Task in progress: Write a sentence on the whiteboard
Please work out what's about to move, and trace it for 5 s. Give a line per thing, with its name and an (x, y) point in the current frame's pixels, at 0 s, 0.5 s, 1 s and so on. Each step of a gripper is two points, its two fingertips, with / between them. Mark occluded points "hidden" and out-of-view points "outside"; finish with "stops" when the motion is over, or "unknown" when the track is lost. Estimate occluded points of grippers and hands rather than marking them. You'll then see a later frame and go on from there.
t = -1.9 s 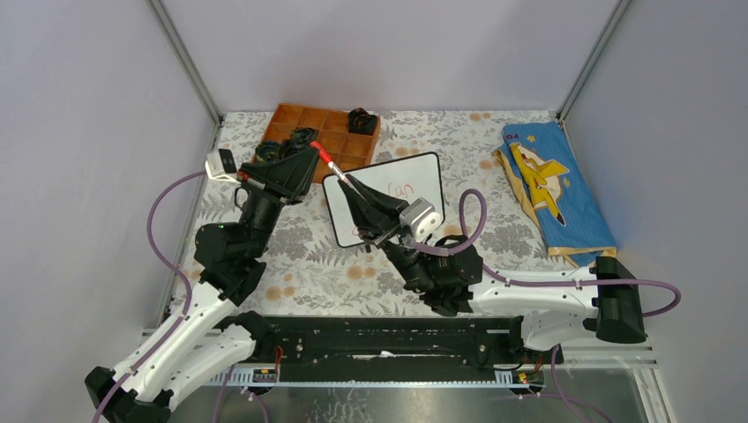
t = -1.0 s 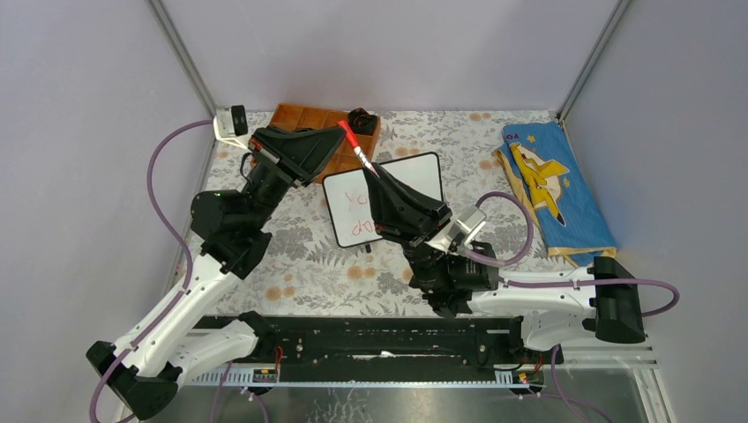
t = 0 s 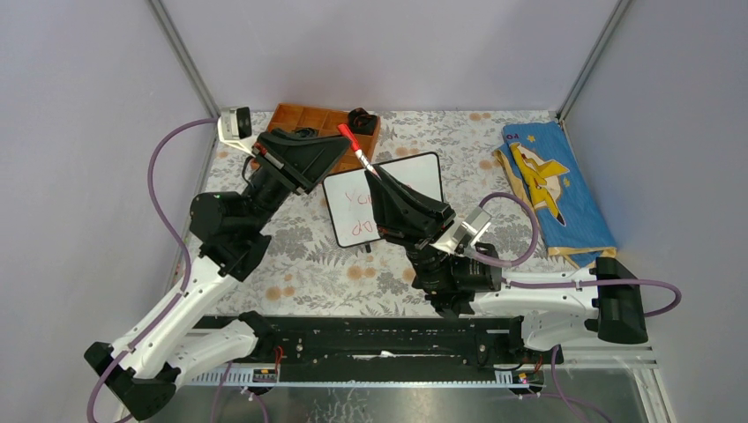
robot's left gripper: (351, 134)/(348, 136) (351, 135)/(343, 141) (356, 131)/(349, 136) (353, 131)/(349, 135) (349, 130)/(346, 133) (349, 131)/(347, 132) (350, 133)/(349, 134) (352, 133)/(350, 134) (362, 134)/(361, 135) (390, 155)/(390, 155) (390, 177)/(390, 184)

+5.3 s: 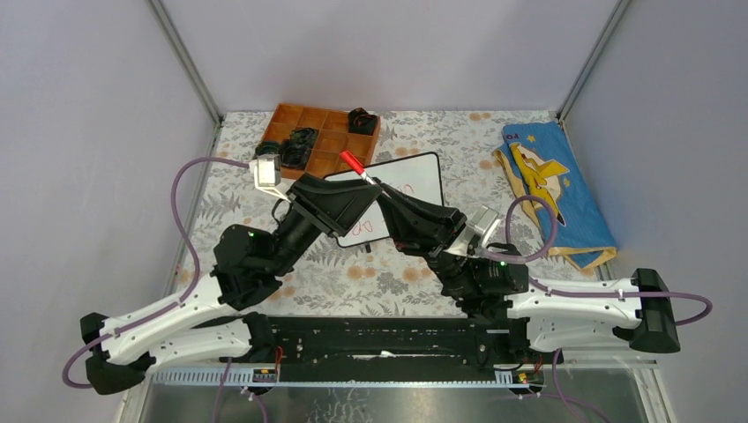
white marker with red cap: (373, 183) (368, 194) (365, 212) (367, 237) (368, 246) (336, 241) (295, 233) (268, 233) (281, 240) (291, 239) (296, 238)
robot's left gripper: (379, 179)/(381, 184) (379, 181)/(379, 181) (364, 187)/(364, 187) (385, 232)/(385, 232) (385, 242)/(385, 242) (321, 205)/(347, 222) (212, 201)/(235, 195) (216, 204)/(238, 197) (231, 209)/(254, 200) (236, 213)/(260, 204) (237, 215)/(262, 205)
robot's right gripper: (377, 187)/(379, 185) (374, 202)/(377, 199) (372, 242)/(394, 205) (365, 278)/(378, 248) (362, 261)/(368, 250) (349, 259)/(351, 257) (298, 237)/(300, 236) (268, 242)/(271, 242) (282, 244)/(284, 244) (294, 243)/(297, 242) (298, 243)/(301, 243)

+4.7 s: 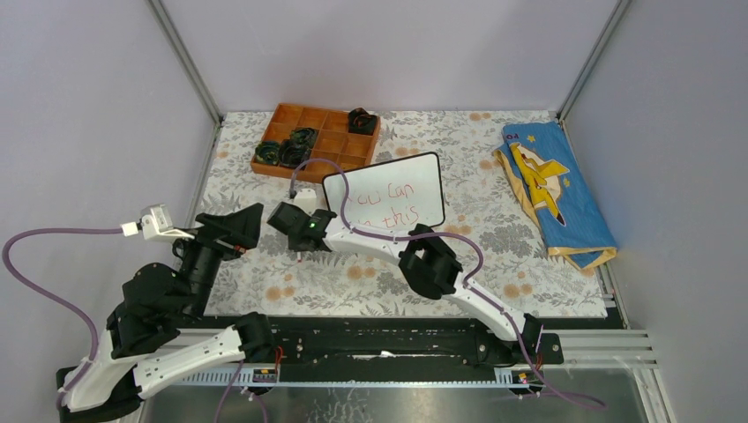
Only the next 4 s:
robot's left gripper: (237, 214)/(261, 205) (238, 215)/(263, 206) (238, 216)/(262, 207) (238, 216)/(262, 207) (238, 217)/(262, 207) (235, 213)/(260, 201) (266, 204)/(289, 179) (282, 191)/(317, 179) (309, 189)/(347, 187)
robot's right gripper: (298, 243)/(301, 243) (298, 243)/(300, 243) (297, 243)/(300, 242) (292, 242)/(300, 242) (291, 244)/(302, 243) (272, 224)/(292, 220) (307, 187)/(334, 182) (406, 164)/(446, 159) (480, 166)/(525, 164)

